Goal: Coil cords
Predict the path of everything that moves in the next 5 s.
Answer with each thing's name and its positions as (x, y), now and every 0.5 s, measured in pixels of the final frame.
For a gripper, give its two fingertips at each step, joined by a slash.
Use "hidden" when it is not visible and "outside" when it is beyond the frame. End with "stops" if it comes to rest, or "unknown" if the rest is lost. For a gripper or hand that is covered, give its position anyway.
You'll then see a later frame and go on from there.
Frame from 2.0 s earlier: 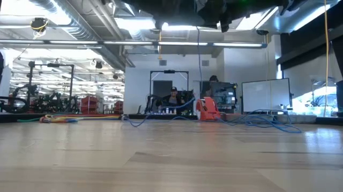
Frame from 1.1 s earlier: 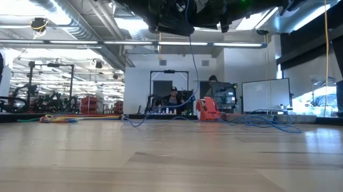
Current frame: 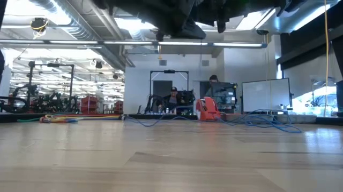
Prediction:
blue cable: (204, 109) (196, 113) (196, 112) (213, 111) (215, 113) (216, 113) (217, 113) (217, 112) (219, 112) (219, 112) (212, 110)
black spool: (195, 9) (195, 4) (194, 1) (197, 11) (190, 25) (188, 25) (187, 25) (187, 25) (188, 24) (190, 26) (195, 15)
robot's left gripper: (203, 38)/(203, 38) (187, 62)/(187, 62) (189, 59)/(190, 59) (183, 52)/(185, 52) (179, 26)/(181, 25) (180, 30)/(180, 30) (179, 31)/(179, 31) (179, 31)/(179, 31) (180, 27)/(180, 27) (178, 30)/(178, 30) (171, 40)/(171, 38)
robot's right gripper: (183, 14)/(183, 14) (190, 9)/(190, 9) (197, 3)/(197, 3) (203, 27)/(203, 28) (196, 40)/(196, 40) (194, 39)/(194, 39) (203, 21)/(203, 24) (194, 10)/(193, 14) (190, 17)/(189, 20) (189, 23)/(189, 23) (203, 7)/(203, 7)

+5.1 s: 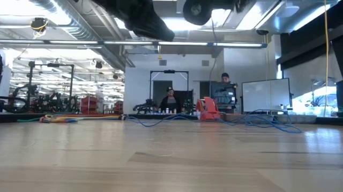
blue cable: (209, 109) (207, 108) (206, 108) (205, 109) (200, 108) (187, 104) (183, 101) (188, 103) (201, 106) (213, 110) (220, 110)
black spool: (197, 10) (194, 6) (193, 6) (192, 6) (192, 7) (191, 9) (191, 14) (193, 32) (193, 31) (191, 20) (195, 9)
robot's left gripper: (173, 40)/(173, 38) (198, 54)/(202, 53) (207, 66)/(211, 67) (209, 66)/(210, 67) (185, 64)/(185, 64) (156, 23)/(156, 23) (159, 5)/(159, 5) outside outside (208, 23)/(208, 23) (199, 44)/(199, 44)
robot's right gripper: (202, 7)/(202, 8) (201, 3)/(201, 3) (199, 1)/(199, 1) (199, 1)/(199, 1) (198, 2)/(198, 2) (198, 5)/(198, 5) (197, 11)/(197, 11) (199, 29)/(199, 29) (199, 29)/(199, 29) (196, 20)/(196, 20) (201, 6)/(201, 6)

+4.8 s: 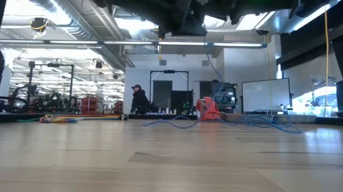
blue cable: (218, 111) (222, 110) (226, 109) (226, 109) (226, 109) (218, 107) (210, 105) (206, 104) (203, 103) (208, 104) (214, 106)
black spool: (192, 12) (199, 5) (204, 2) (204, 2) (205, 2) (204, 2) (202, 5) (200, 13) (199, 26) (195, 38) (193, 34)
robot's left gripper: (205, 33)/(205, 33) (190, 61)/(190, 61) (212, 40)/(212, 40) (227, 43)/(233, 39) (231, 43)/(233, 43) (200, 52)/(200, 52) (174, 35)/(174, 35) (167, 29)/(167, 29) (170, 11)/(170, 11) (183, 7)/(183, 7) outside
robot's right gripper: (198, 11)/(198, 11) outside outside outside outside outside outside outside (205, 25)/(205, 25) (200, 33)/(200, 33) (199, 34)/(199, 34)

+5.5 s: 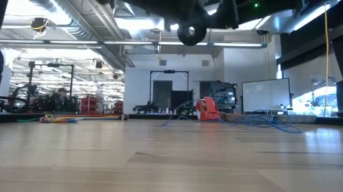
blue cable: (220, 108) (218, 107) (217, 107) (215, 107) (213, 107) (209, 105) (205, 102) (215, 105) (226, 110) (225, 109) (222, 108)
black spool: (191, 31) (198, 18) (205, 4) (207, 1) (208, 1) (208, 1) (206, 6) (192, 39) (191, 32) (199, 13) (206, 3)
robot's left gripper: (214, 22)/(214, 22) (207, 44)/(207, 44) (207, 47)/(207, 47) (199, 61)/(199, 61) (183, 80)/(183, 80) (178, 54)/(178, 54) (160, 19)/(160, 19) (187, 6)/(187, 6) (204, 61)/(204, 61) (199, 72)/(199, 72) (198, 80)/(198, 80)
robot's right gripper: (197, 26)/(197, 26) (200, 7)/(200, 7) outside outside outside outside (209, 1)/(209, 1) (196, 31)/(196, 31) (196, 21)/(196, 21) outside outside

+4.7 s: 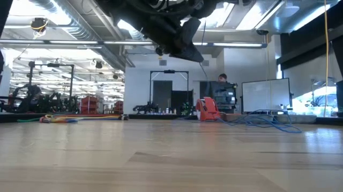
blue cable: (225, 109) (221, 108) (217, 106) (211, 105) (213, 105) (215, 106) (217, 106) (219, 106) (219, 106) (216, 105) (214, 104)
black spool: (203, 5) (208, 2) (209, 5) (205, 23) (196, 42) (194, 42) (203, 16) (209, 1) stops
robot's left gripper: (198, 78)/(198, 78) (198, 80)/(198, 80) (186, 66)/(186, 66) (156, 50)/(156, 50) (168, 19)/(168, 19) (204, 28)/(204, 28) (208, 39)/(208, 39) (207, 46)/(207, 46) (202, 52)/(202, 52) (202, 52)/(202, 52) (194, 56)/(194, 56)
robot's right gripper: outside outside outside (207, 14)/(207, 14) (201, 38)/(201, 38) (189, 41)/(189, 41) (190, 10)/(190, 10) outside outside outside outside

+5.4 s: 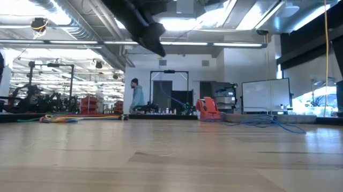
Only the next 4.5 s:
blue cable: (212, 103) (219, 99) (224, 96) (220, 103) (219, 107) (221, 108) (216, 108) (201, 103) (193, 99) (196, 99)
black spool: (212, 1) (213, 24) (205, 43) (207, 2) (211, 1) (211, 1) (212, 1) (214, 2) (210, 20) (202, 44)
robot's left gripper: (164, 54)/(164, 54) (156, 18)/(156, 18) outside (206, 35)/(206, 35) (207, 54)/(207, 54) (207, 56)/(207, 56) (200, 59)/(200, 59) (155, 49)/(155, 49) (141, 14)/(141, 14) outside
robot's right gripper: outside (224, 16)/(224, 16) (206, 35)/(206, 35) (189, 4)/(189, 5) outside outside outside outside (210, 14)/(210, 14) (191, 38)/(191, 38)

